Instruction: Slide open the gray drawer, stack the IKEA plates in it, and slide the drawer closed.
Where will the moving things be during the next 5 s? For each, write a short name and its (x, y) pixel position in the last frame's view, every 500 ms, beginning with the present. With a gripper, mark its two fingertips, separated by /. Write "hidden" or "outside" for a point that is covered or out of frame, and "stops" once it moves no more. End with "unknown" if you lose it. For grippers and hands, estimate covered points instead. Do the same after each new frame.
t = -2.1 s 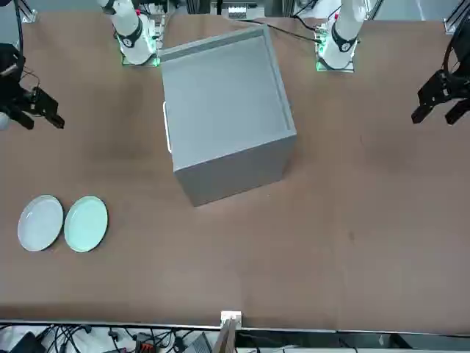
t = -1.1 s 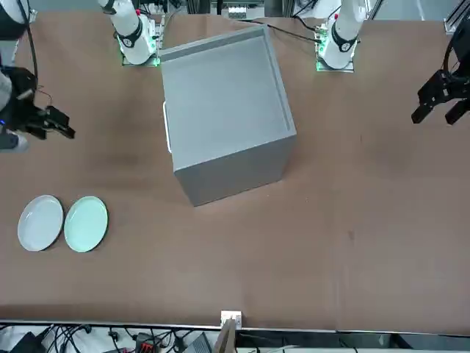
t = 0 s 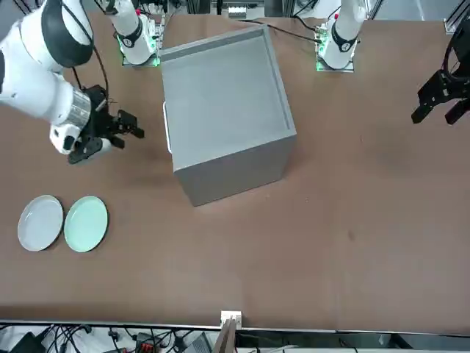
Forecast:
gray drawer with wooden interior: (211, 121) (211, 121) (211, 121) (211, 121) (211, 121) (211, 121) (204, 123) (183, 129) (166, 133) (158, 135) (150, 138)
left gripper: (143, 135)/(123, 146) (156, 135)/(139, 147) (168, 134)/(151, 146) (171, 134)/(154, 146) (174, 134)/(158, 147) (175, 134)/(159, 149) (166, 137)/(152, 151) (145, 142)/(131, 158) (125, 147)/(110, 163) (112, 151)/(95, 166) (98, 154)/(81, 169)

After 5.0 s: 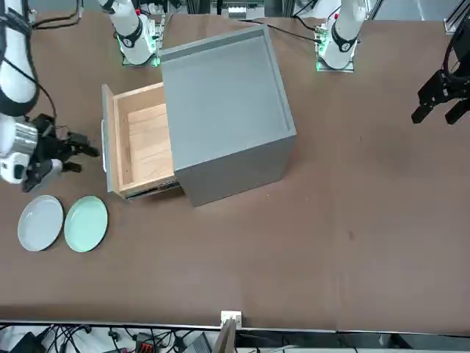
mint green plate: (86, 224) (86, 224) (86, 224) (86, 224) (86, 224) (86, 224) (87, 222) (85, 219) (73, 207) (63, 176) (76, 150)
left gripper: (98, 154)/(81, 169) (79, 179)/(60, 186) (75, 200)/(60, 200) (77, 208)/(65, 207) (80, 209)/(70, 210) (81, 211)/(72, 213) (78, 210)/(75, 212) (70, 208)/(68, 210) (57, 195)/(54, 197) (45, 166)/(43, 168) (56, 143)/(54, 145)

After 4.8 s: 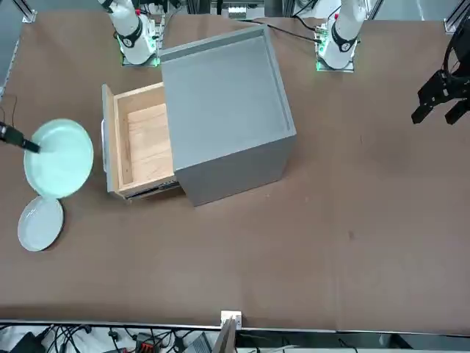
mint green plate: (59, 158) (93, 142) (122, 138) (146, 135) (158, 144) (161, 146) stops
left gripper: (40, 149)/(37, 151) (73, 137)/(71, 140) (102, 135)/(101, 138) (126, 134)/(125, 137) (138, 137)/(127, 141) (119, 142)/(96, 147) (92, 164)/(71, 168) (65, 189)/(50, 194) (45, 209)/(33, 214) (41, 209)/(28, 214) (38, 206)/(26, 211)

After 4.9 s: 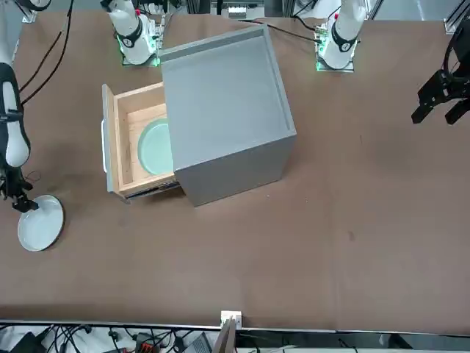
white plate: (40, 223) (40, 223) (40, 223) (43, 225) (40, 231) (33, 235) (24, 219) (42, 178) (83, 154) (123, 129) (134, 129)
left gripper: (37, 206)/(25, 211) (41, 207)/(29, 212) (44, 206)/(34, 209) (42, 206)/(37, 208) (34, 211)/(30, 213) (23, 214)/(19, 216) (13, 200)/(10, 203) (29, 168)/(26, 171) (66, 150)/(64, 153) (103, 132)/(101, 135) (114, 132)/(112, 135)

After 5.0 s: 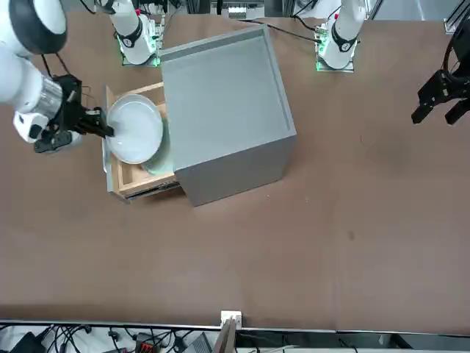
gray drawer with wooden interior: (150, 138) (150, 138) (150, 138) (150, 138) (150, 138) (154, 136) (162, 134) (181, 129) (203, 124) (211, 121) (211, 121)
mint green plate: (161, 146) (161, 146) (161, 146) (161, 146) (161, 146) (165, 145) (172, 143) hidden hidden hidden hidden
white plate: (134, 129) (156, 132) (159, 141) (161, 146) (161, 146) (165, 145) (172, 142) (189, 138) hidden hidden hidden
left gripper: (114, 132)/(112, 135) (137, 132)/(134, 136) (132, 138)/(116, 142) (120, 145)/(100, 150) (99, 155)/(86, 160) (98, 161)/(90, 165) (118, 162)/(112, 166) (140, 158)/(136, 162) (162, 151)/(158, 154) (172, 147)/(167, 151) (155, 152)/(149, 155)

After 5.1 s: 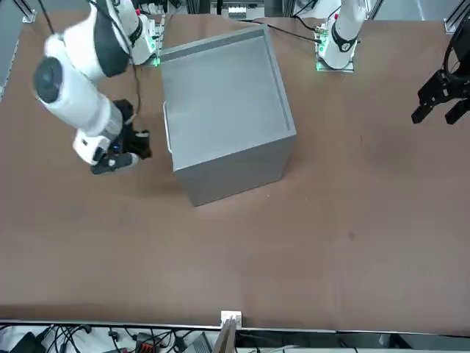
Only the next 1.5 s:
left gripper: (151, 153)/(145, 157) (122, 151)/(104, 154) (97, 144)/(69, 146) (84, 119)/(55, 119)

